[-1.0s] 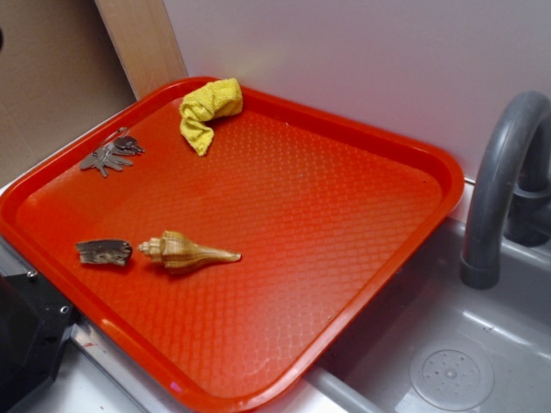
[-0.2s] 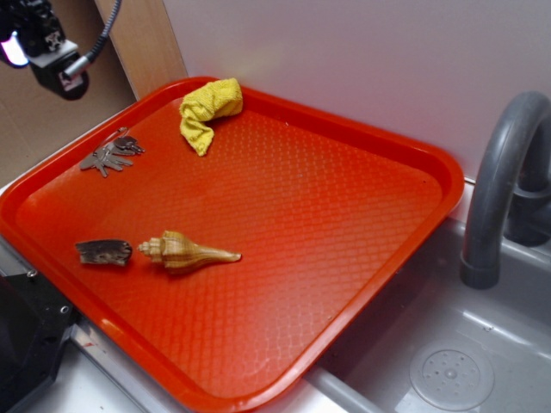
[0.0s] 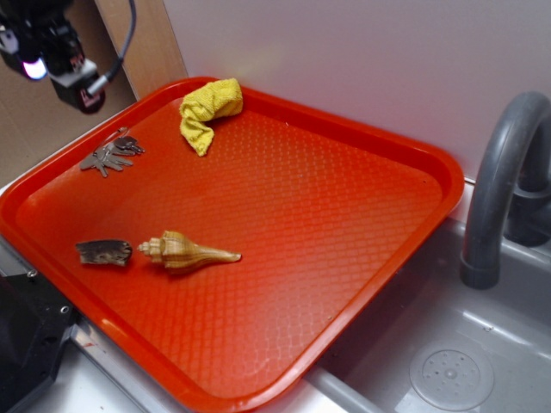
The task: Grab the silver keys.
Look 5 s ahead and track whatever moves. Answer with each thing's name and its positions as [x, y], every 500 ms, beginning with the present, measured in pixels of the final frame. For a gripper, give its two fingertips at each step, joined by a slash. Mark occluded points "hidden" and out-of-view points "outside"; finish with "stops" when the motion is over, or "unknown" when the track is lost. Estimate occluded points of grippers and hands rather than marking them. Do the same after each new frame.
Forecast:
silver keys on a ring: [113, 152] [113, 152] [113, 152] [113, 152] [113, 152] [113, 151] [113, 150] [103, 134] [88, 107] [134, 68] [214, 75]
robot's right gripper: [35, 70]/[80, 96] [35, 107]/[81, 138] [67, 126]/[103, 153] [64, 121]/[98, 144] [76, 131]/[110, 156] [83, 127]/[118, 151] [89, 126]/[120, 147] [100, 136]/[113, 144] [74, 86]/[85, 89] [115, 23]/[125, 25] [193, 37]/[202, 39]

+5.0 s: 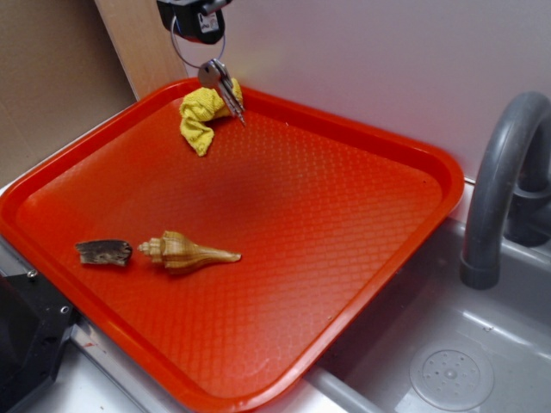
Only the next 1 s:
silver keys on a ring: [214, 75] [200, 52] [181, 21]
robot's right gripper: [193, 37]/[202, 39] [197, 30]/[205, 32] outside

